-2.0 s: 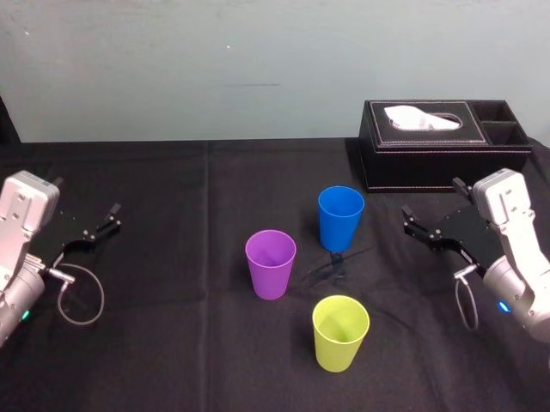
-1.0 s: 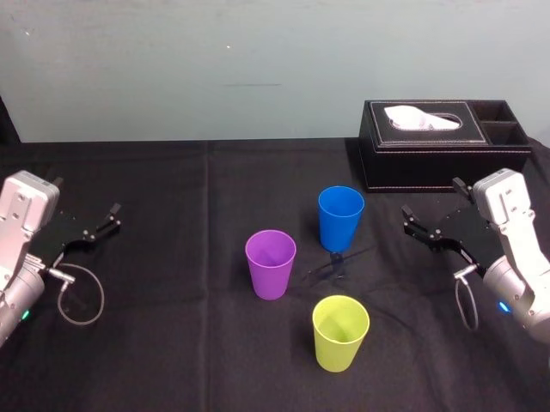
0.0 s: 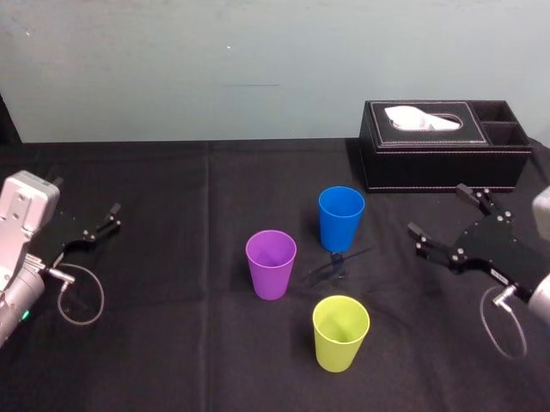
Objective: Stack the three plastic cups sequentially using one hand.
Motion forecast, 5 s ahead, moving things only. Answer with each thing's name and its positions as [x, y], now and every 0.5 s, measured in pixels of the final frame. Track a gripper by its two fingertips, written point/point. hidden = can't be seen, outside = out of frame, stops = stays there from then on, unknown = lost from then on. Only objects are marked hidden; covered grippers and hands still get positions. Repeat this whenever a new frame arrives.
robot's right gripper: [408, 222]/[453, 187] [408, 273]/[444, 227] [400, 333]/[428, 280] [378, 356]/[403, 302] [366, 361]/[390, 308] [359, 361]/[382, 308] [350, 360]/[374, 308] [342, 360]/[366, 308] [338, 356]/[362, 306] [330, 355]/[354, 306] [323, 351]/[348, 303]

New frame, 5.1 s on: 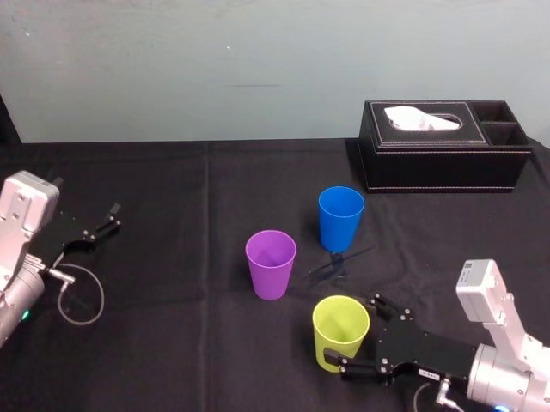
lime green plastic cup: [339, 332] [339, 331] [339, 330] [339, 330] [344, 289] [348, 247] [315, 231] [282, 215] [279, 217] [276, 220] [274, 221]
robot's right gripper: [320, 349]/[346, 301] [320, 345]/[343, 303] [322, 341]/[341, 306] [322, 341]/[341, 306] [336, 315]/[357, 281] [327, 255]/[351, 221] [291, 224]/[315, 191] [262, 223]/[286, 190] [257, 229]/[281, 196] stops

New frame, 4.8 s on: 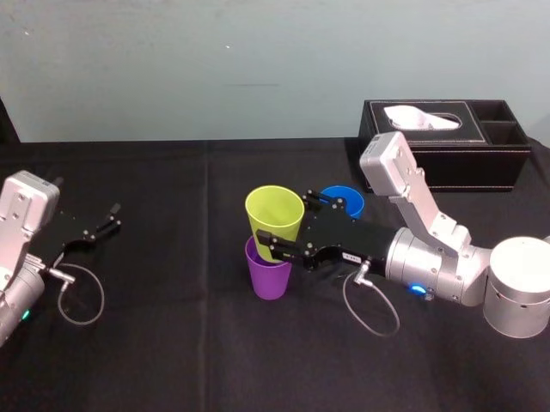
lime green plastic cup: [274, 221] [273, 225] [271, 230] [270, 243] [270, 258] stops
robot's right gripper: [255, 230]/[279, 198] [254, 231]/[277, 200] [252, 236]/[275, 206] [252, 238]/[276, 208] [249, 243]/[281, 202] [250, 243]/[281, 202] [290, 225]/[326, 188] [338, 228]/[376, 199] [346, 237]/[384, 212] [335, 239]/[372, 215] [328, 239]/[365, 214]

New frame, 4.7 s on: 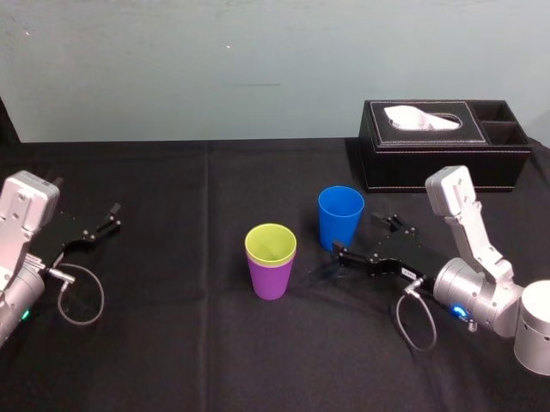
blue plastic cup: [339, 218] [339, 218] [339, 218] [339, 218] [340, 218] [340, 217] [341, 216] [345, 209] [349, 197] [349, 186] [327, 177]
robot's right gripper: [332, 240]/[368, 215] [327, 236]/[364, 212] [323, 229]/[361, 206] [321, 222]/[359, 199] [318, 218]/[355, 195] [313, 214]/[349, 191] [317, 211]/[345, 193] [318, 211]/[345, 193] [320, 204]/[348, 186] [325, 178]/[355, 157] [296, 175]/[326, 150]

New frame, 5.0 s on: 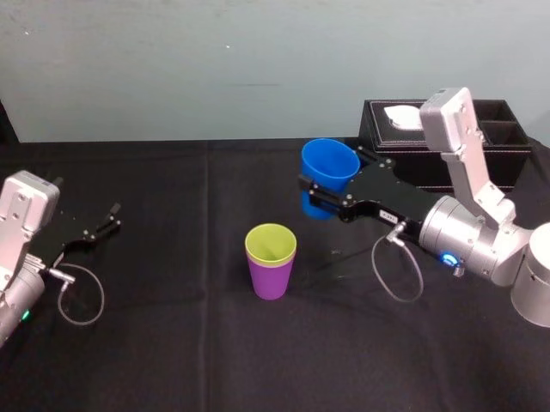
blue plastic cup: [327, 177] [296, 190] [282, 201] [278, 208] [275, 216] [274, 218] [273, 221] [272, 231] [271, 246] [271, 252] [271, 252]
robot's right gripper: [296, 175]/[326, 150] [265, 189]/[294, 162] [252, 201]/[281, 173] [247, 210]/[275, 182] [245, 216]/[273, 188] [245, 218]/[272, 190] [244, 221]/[271, 193] [244, 228]/[271, 199] [242, 230]/[273, 198] [240, 233]/[276, 195] [268, 210]/[307, 176]

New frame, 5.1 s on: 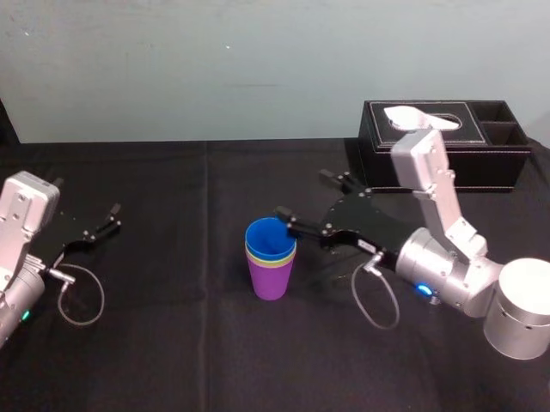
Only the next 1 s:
robot's right gripper: [278, 204]/[319, 171] [330, 203]/[373, 173] [343, 209]/[387, 181]

